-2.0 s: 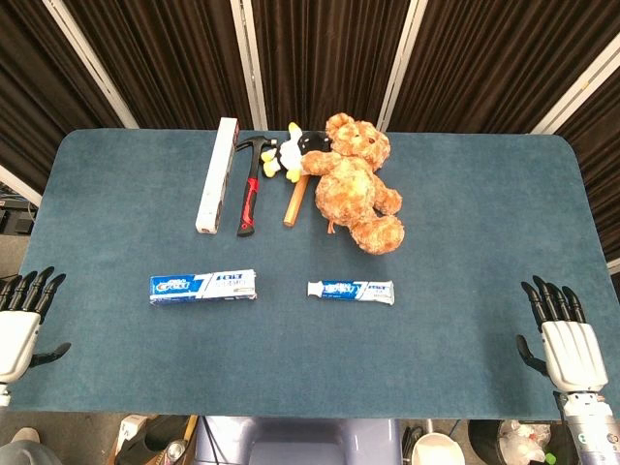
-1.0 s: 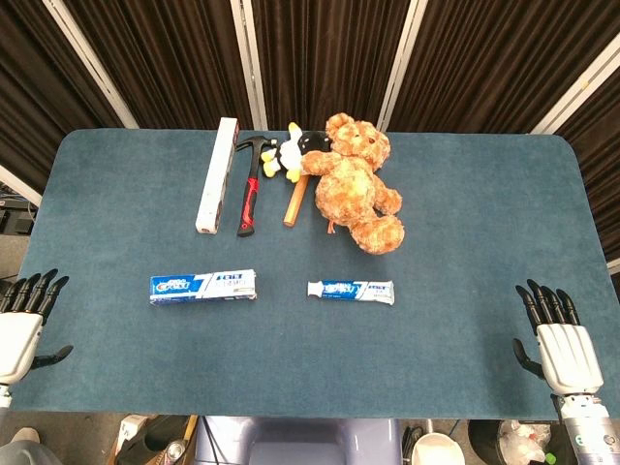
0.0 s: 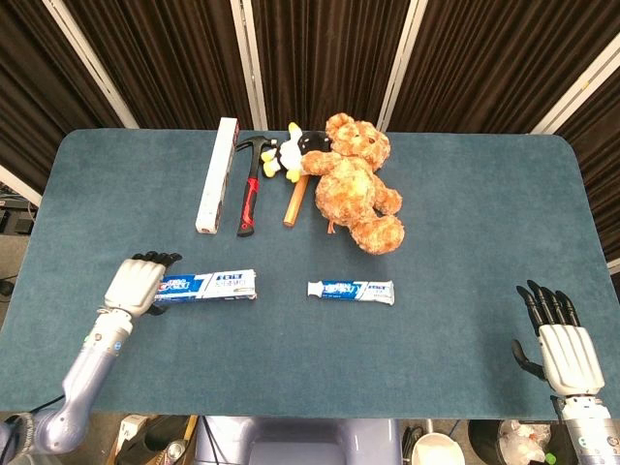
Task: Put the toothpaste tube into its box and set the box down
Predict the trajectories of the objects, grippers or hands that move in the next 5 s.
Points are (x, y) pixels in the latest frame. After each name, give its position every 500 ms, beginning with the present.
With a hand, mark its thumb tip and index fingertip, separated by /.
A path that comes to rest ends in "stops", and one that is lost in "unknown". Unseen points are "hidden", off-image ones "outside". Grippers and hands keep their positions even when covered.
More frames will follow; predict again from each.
blue and white toothpaste box: (202, 287) (203, 287) (201, 284) (184, 257) (162, 224) (151, 218) (149, 220) (152, 221) (162, 229) (197, 247) (247, 257)
blue and white toothpaste tube: (352, 291) (352, 291) (352, 291) (352, 291) (352, 291) (352, 291) (351, 291) (349, 293) (360, 289) (398, 260) (442, 217)
left robot hand: (165, 309)/(181, 257) (185, 307)/(199, 266) (185, 303)/(193, 271) (167, 272)/(174, 243) (147, 239)/(151, 210) (138, 233)/(142, 203) (136, 234)/(140, 204) (138, 236)/(142, 206) (150, 244)/(153, 214) (187, 263)/(190, 233) (236, 271)/(240, 242)
right robot hand: (513, 340)/(517, 286) (513, 341)/(517, 287) (509, 340)/(512, 285) (476, 332)/(473, 284) (406, 322)/(397, 292) (371, 318)/(363, 283) (377, 312)/(368, 273) (376, 314)/(369, 281) (385, 305)/(378, 277) (425, 274)/(419, 250) (473, 233)/(469, 208)

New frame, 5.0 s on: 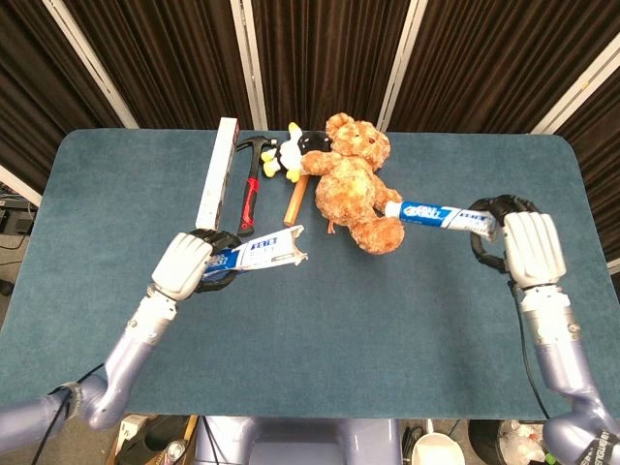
blue and white toothpaste box: (247, 257) (270, 245) (282, 229) (297, 233) (307, 237) (314, 239) (332, 240) (357, 245) (374, 244) (374, 236) (364, 234)
blue and white toothpaste tube: (442, 217) (464, 182) (449, 188) (432, 208) (425, 218) (416, 224) (408, 230) (405, 236) (409, 236) (412, 230) (401, 229)
left robot hand: (236, 271)/(240, 242) (264, 260)/(266, 231) (275, 245)/(276, 216) (289, 248)/(291, 219) (299, 251)/(301, 222) (306, 252)/(308, 224) (321, 254)/(324, 225) (345, 258)/(349, 228) (362, 259)/(365, 228) (362, 253)/(360, 220) (351, 252)/(348, 219)
right robot hand: (473, 233)/(469, 208) (499, 198)/(495, 172) (488, 201)/(481, 174) (472, 218)/(462, 192) (465, 227)/(455, 202) (457, 232)/(446, 207) (451, 237)/(438, 212) (445, 243)/(432, 218) (449, 245)/(433, 218) (465, 237)/(452, 194) (493, 215)/(490, 164)

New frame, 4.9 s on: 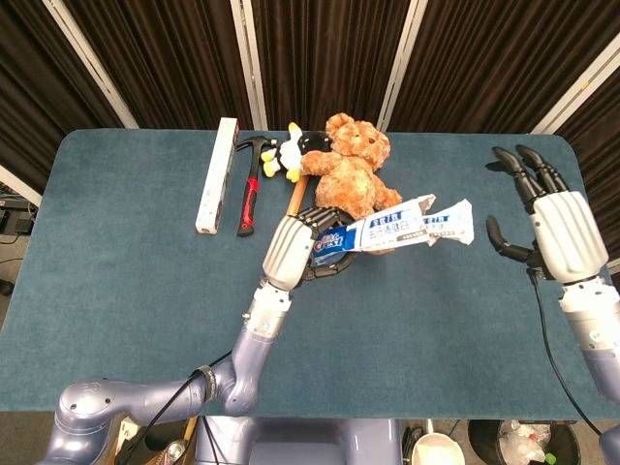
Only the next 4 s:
blue and white toothpaste box: (367, 234) (351, 234) (340, 236) (328, 243) (318, 245) (280, 278) (254, 295) (241, 301) (241, 301)
blue and white toothpaste tube: (405, 230) (383, 225) (371, 227) (341, 240) hidden hidden hidden hidden hidden
left robot hand: (354, 252)/(352, 219) (341, 255)/(335, 220) (332, 260)/(324, 224) (320, 267)/(311, 230) (311, 268)/(302, 235) (267, 295)/(268, 266) (235, 309)/(246, 272) (195, 312)/(206, 262) (159, 309)/(163, 247)
right robot hand: (490, 217)/(486, 166) (505, 208)/(506, 159) (516, 204)/(518, 156) (517, 204)/(519, 156) (518, 204)/(520, 157) (511, 214)/(513, 168) (499, 225)/(500, 179) (495, 252)/(495, 204) (502, 284)/(502, 232)

